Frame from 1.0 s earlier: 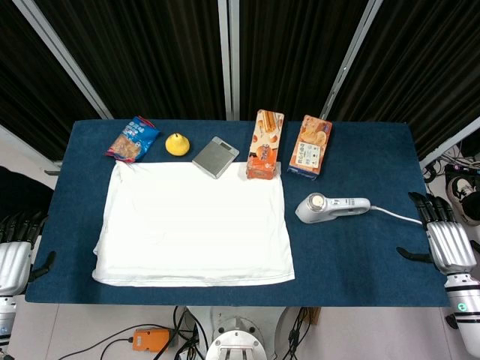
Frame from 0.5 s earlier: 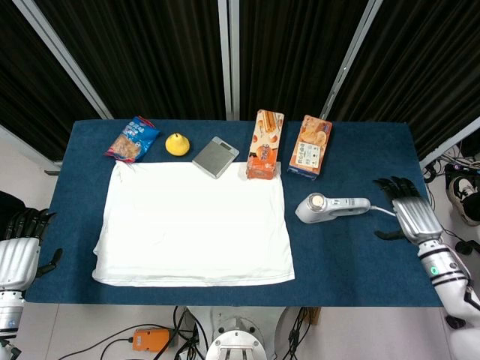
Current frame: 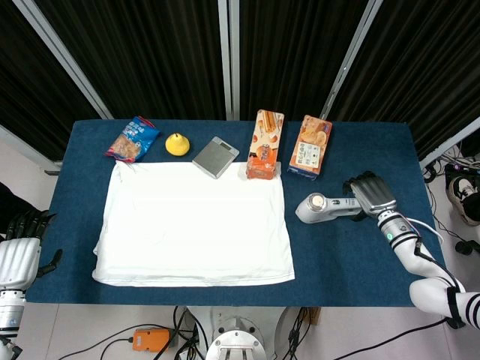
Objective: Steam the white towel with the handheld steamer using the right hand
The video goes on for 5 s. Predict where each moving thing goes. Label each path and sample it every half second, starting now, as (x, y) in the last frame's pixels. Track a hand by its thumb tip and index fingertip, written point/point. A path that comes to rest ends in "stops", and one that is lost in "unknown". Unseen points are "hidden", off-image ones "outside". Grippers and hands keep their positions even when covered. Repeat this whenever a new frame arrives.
white handheld steamer: (331, 208) (331, 208) (331, 209) (332, 211) (333, 212) (328, 211) (294, 210) (251, 227) (241, 227) (259, 214) (263, 199)
left robot hand: (60, 250)/(56, 214) (59, 252)/(54, 216) (59, 253)/(54, 218) (60, 253)/(56, 218) (61, 252)/(56, 217) (60, 251)/(55, 217) (56, 252)/(51, 217) (55, 254)/(50, 218) (58, 254)/(53, 219) (85, 253)/(87, 219) (159, 258)/(163, 234)
right robot hand: (353, 219)/(345, 191) (344, 221)/(339, 196) (340, 226)/(337, 199) (338, 231)/(339, 202) (335, 234)/(340, 205) (329, 220)/(331, 205) (303, 218)/(301, 201) (257, 232)/(253, 217) (247, 232)/(242, 217) (262, 220)/(258, 205) (267, 207)/(265, 191)

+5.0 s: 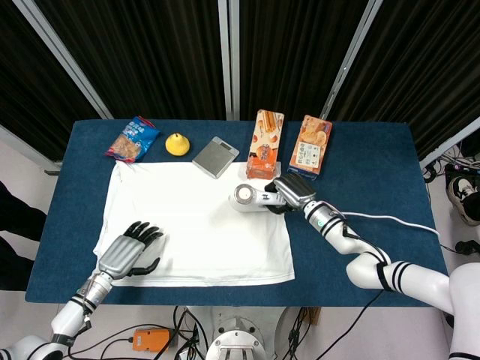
white handheld steamer: (263, 199) (246, 218) (249, 236) (257, 236) (261, 231) (270, 254) (258, 235) (258, 228) (295, 220) (320, 211) (327, 210)
left robot hand: (159, 258)/(163, 234) (166, 259)/(170, 240) (167, 261)/(170, 241) (167, 263)/(170, 241) (166, 263)/(170, 241) (166, 263)/(170, 241) (167, 263)/(170, 241) (167, 262)/(170, 241) (166, 260)/(169, 238) (154, 252)/(156, 227) (128, 243)/(128, 218)
right robot hand: (267, 207)/(265, 191) (250, 224)/(245, 209) (253, 240)/(248, 225) (261, 241)/(255, 225) (265, 237)/(260, 221) (276, 259)/(269, 244) (264, 241)/(259, 225) (263, 234)/(258, 218) (300, 227)/(295, 211) (327, 221)/(325, 200) (339, 226)/(332, 186)

